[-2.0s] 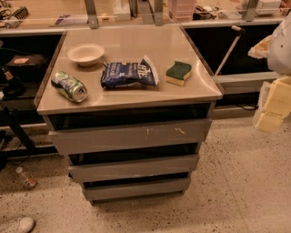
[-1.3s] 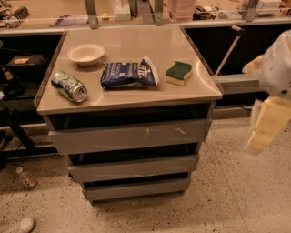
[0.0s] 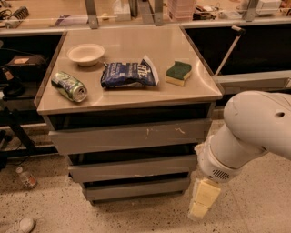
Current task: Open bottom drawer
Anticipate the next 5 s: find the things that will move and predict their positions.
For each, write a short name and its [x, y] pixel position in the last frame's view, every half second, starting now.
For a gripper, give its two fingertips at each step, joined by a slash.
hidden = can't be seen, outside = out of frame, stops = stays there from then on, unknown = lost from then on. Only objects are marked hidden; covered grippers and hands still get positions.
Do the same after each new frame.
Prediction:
robot gripper: [194, 218]/[196, 148] [178, 229]/[185, 168] [165, 231]/[176, 184] [162, 231]/[174, 186] [160, 231]/[172, 188] [161, 230]/[173, 188] [159, 228]/[171, 188] [157, 227]/[170, 189] [156, 227]/[170, 189] [156, 223]/[170, 187] [156, 219]/[171, 185]

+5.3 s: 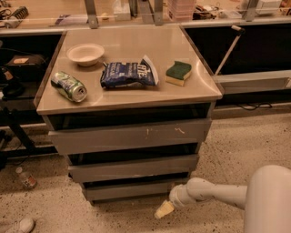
grey drawer: [136, 185] [136, 185] [136, 185] [136, 185] [136, 185] [136, 185] [136, 185] [136, 186] [136, 188] [136, 190] [136, 192]
robot gripper: [156, 217]/[171, 184] [153, 215]/[170, 182] [152, 212]/[169, 180] [151, 209]/[168, 178] [150, 206]/[166, 176] [150, 206]/[165, 176] [150, 209]/[165, 177] [151, 211]/[165, 179] [153, 213]/[166, 181] [154, 217]/[168, 185] [155, 221]/[169, 187]

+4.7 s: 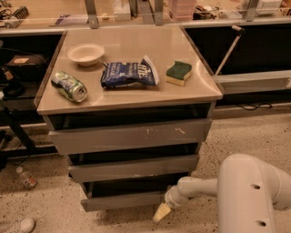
grey drawer: [136, 191] [137, 193] [137, 197] [138, 201] stops
robot gripper: [155, 220]/[169, 187] [157, 223]/[169, 189] [161, 229]/[171, 196] [169, 231]/[177, 208] [171, 231]/[179, 212] [172, 231]/[179, 208] [173, 231]/[180, 207] [169, 231]/[176, 201] [166, 231]/[173, 199] [165, 231]/[172, 200] [165, 231]/[171, 202]

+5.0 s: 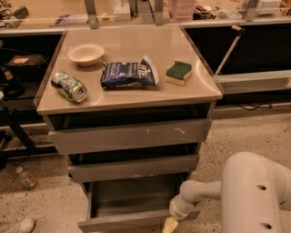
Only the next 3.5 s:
grey drawer: [138, 203] [138, 203] [138, 203] [139, 205] [139, 209] [140, 212] [140, 216] [140, 218]
robot gripper: [165, 231]/[171, 202] [166, 231]/[172, 204] [166, 231]/[172, 206] [169, 231]/[174, 209] [174, 231]/[178, 218] [179, 231]/[182, 224] [183, 231]/[186, 231] [186, 231]/[189, 231]

